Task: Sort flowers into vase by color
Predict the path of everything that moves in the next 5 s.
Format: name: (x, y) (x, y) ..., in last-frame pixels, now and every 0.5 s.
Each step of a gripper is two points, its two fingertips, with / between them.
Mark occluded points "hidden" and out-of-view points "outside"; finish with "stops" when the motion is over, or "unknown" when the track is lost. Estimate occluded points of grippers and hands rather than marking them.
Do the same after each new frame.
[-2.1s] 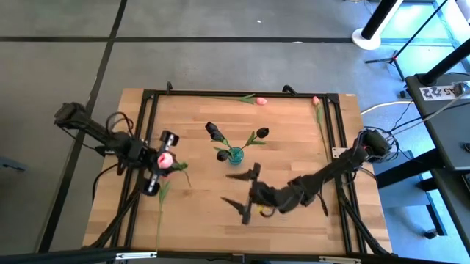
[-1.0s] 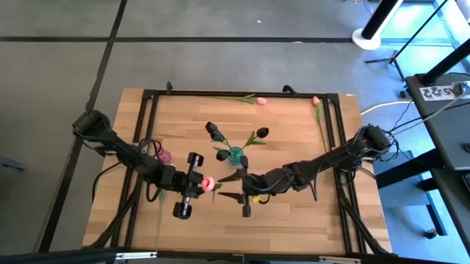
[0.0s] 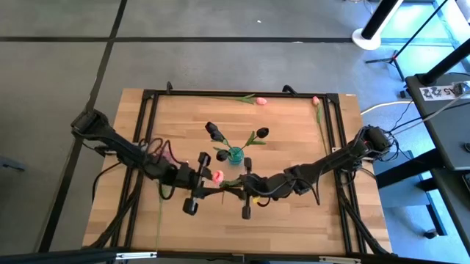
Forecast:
pink tulip: (223, 182) (222, 177) (203, 171) (174, 154) (159, 138) (155, 128) (153, 125) (155, 127) (159, 134) (157, 148) (158, 152)
robot's left gripper: (224, 185)/(222, 191) (227, 175)/(226, 182) (221, 176)/(221, 177) (170, 145)/(170, 145) (166, 139)/(166, 139) (161, 133)/(161, 133) (159, 129)/(159, 129) (160, 130)/(160, 130) (164, 138)/(164, 139) (154, 147)/(155, 152) (138, 160)/(140, 165)
robot's right gripper: (220, 186)/(220, 186) (224, 186)/(224, 185) (226, 192)/(227, 181) (236, 202)/(239, 187) (239, 207)/(242, 192) (239, 203)/(243, 187) (239, 200)/(244, 185) (238, 197)/(243, 182) (238, 197)/(243, 182) stops

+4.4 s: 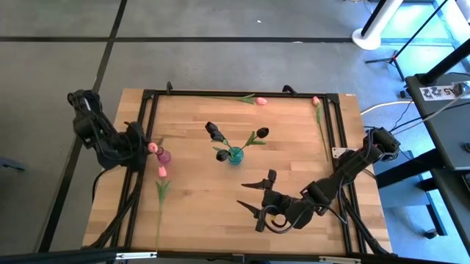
pink tulip: (157, 147) (157, 151) (158, 155) stops
pink tulip: (161, 202) (161, 202) (161, 202) (161, 202) (161, 202) (162, 202) (165, 206) (169, 210) (187, 210) (214, 207) (200, 165)
robot's left gripper: (157, 146)/(158, 151) (143, 155)/(144, 161) (137, 182)/(141, 186) (139, 200)/(146, 205) (153, 199)/(161, 202) (156, 192)/(164, 193) (160, 193)/(160, 193) (163, 208)/(164, 208) (188, 213)/(188, 213) (219, 213)/(219, 214) (210, 162)/(210, 162)
robot's right gripper: (237, 200)/(242, 185) (237, 200)/(242, 185) (244, 201)/(247, 185) (272, 190)/(274, 175) (284, 198)/(285, 183) (289, 199)/(289, 184) (292, 202)/(291, 188) (294, 209)/(293, 195) (308, 219)/(304, 204) (309, 220)/(305, 205) (305, 218)/(302, 203)

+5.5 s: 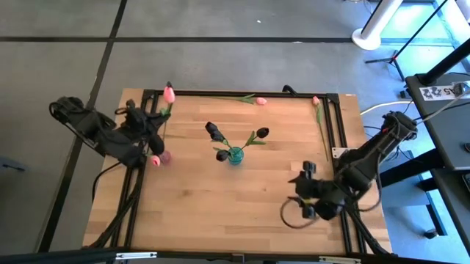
pink tulip: (157, 158) (157, 158) (157, 158) (172, 148) (188, 137) (197, 131) stops
pink tulip: (167, 110) (162, 114) (162, 114) (171, 118) (180, 122) (186, 124) stops
robot's left gripper: (170, 114)/(170, 114) (165, 116)/(165, 116) (165, 119)/(165, 120) (169, 135)/(170, 136) (163, 130)/(165, 133) (162, 134)/(164, 137) (166, 133)/(170, 137) (181, 116)/(187, 120) (200, 99)/(204, 103) (184, 128)/(190, 133) (172, 147)/(181, 152)
robot's right gripper: (288, 198)/(289, 184) (281, 186)/(284, 173) (279, 178)/(282, 166) (279, 180)/(282, 167) (278, 179)/(282, 166) (279, 178)/(282, 166) (279, 174)/(281, 161) (291, 148)/(295, 136) (290, 152)/(294, 141) (290, 143)/(294, 132) (290, 133)/(294, 122)

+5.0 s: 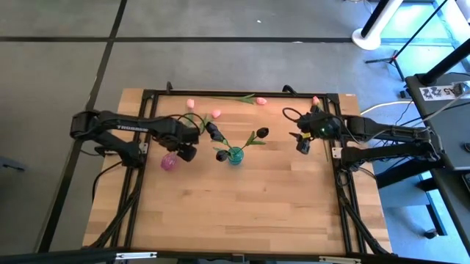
pink tulip: (197, 131) (197, 131) (197, 131) (197, 131) (197, 131) (197, 131) (200, 120) (204, 108) (207, 97) (201, 100) (199, 99)
pink tulip: (187, 124) (187, 124) (187, 124) (187, 124) (187, 124) (187, 124) (193, 116) (199, 108) (205, 100) (199, 103) (198, 102)
pink glass vase: (170, 160) (170, 160) (171, 160) (171, 160) (171, 160) (170, 160) (178, 151) (186, 142) (194, 133) stops
robot's left gripper: (172, 147)/(181, 152) (170, 149)/(179, 155) (174, 149)/(179, 153) (173, 149)/(179, 154) (170, 151)/(177, 157) (174, 152)/(179, 155) (194, 138)/(198, 141) (197, 128)/(201, 130) (197, 124)/(200, 127) (197, 131)/(199, 134) (199, 127)/(202, 130)
robot's right gripper: (290, 133)/(294, 122) (290, 135)/(294, 124) (291, 137)/(295, 126) (292, 137)/(295, 126) (292, 138)/(295, 127) (293, 138)/(296, 127) (294, 139)/(297, 128) (295, 140)/(299, 129) (289, 136)/(293, 125) (280, 127)/(284, 115) (280, 124)/(284, 112)

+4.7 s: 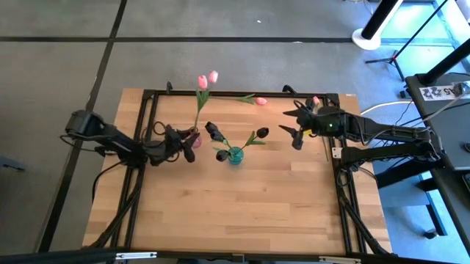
pink tulip: (203, 100) (197, 97) (204, 97) (216, 102) (219, 106) (217, 113) (213, 117) stops
pink tulip: (200, 103) (197, 101) (205, 100) (215, 106) (217, 110) (215, 119) (213, 124) stops
pink glass vase: (195, 139) (196, 135) (203, 135) (208, 137) (212, 143) (212, 147) stops
robot's left gripper: (197, 130)/(200, 133) (198, 124)/(201, 127) (202, 124)/(206, 127) (211, 127)/(215, 131) (213, 131)/(216, 135) (217, 139)/(220, 144) (213, 141)/(218, 147) (213, 141)/(217, 149) (212, 141)/(216, 149) (208, 142)/(213, 150) (203, 146)/(206, 155)
robot's right gripper: (279, 125)/(283, 114) (280, 127)/(284, 115) (279, 127)/(282, 115) (278, 130)/(281, 118) (276, 140)/(278, 126) (277, 143)/(279, 127) (277, 143)/(279, 127) (272, 145)/(274, 129) (270, 148)/(271, 132) (269, 147)/(272, 131) (267, 131)/(274, 118)

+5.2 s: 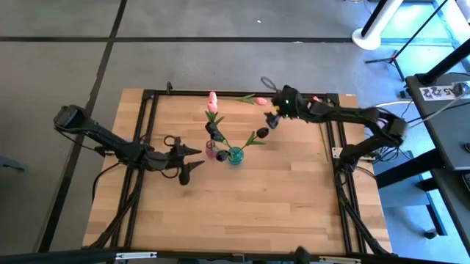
pink tulip: (239, 99) (239, 99) (234, 102) (229, 106) (227, 110) (225, 114) (224, 115) (224, 114) (218, 114) (204, 119) (191, 124)
robot's left gripper: (202, 153)/(204, 162) (200, 156)/(201, 165) (196, 149)/(199, 157) (187, 125)/(190, 131) (198, 122)/(201, 130) (209, 117)/(212, 124) (217, 112)/(219, 119) (215, 113)/(216, 119) (198, 120)/(198, 120) (181, 129)/(183, 131) (186, 121)/(190, 124)
robot's right gripper: (265, 115)/(273, 104) (258, 105)/(265, 100) (256, 105)/(260, 102) (250, 116)/(250, 116) (250, 123)/(252, 117) (260, 124)/(262, 114) (270, 132)/(272, 122) (270, 142)/(272, 131) (269, 148)/(271, 137) (279, 152)/(279, 140) (283, 152)/(285, 141)

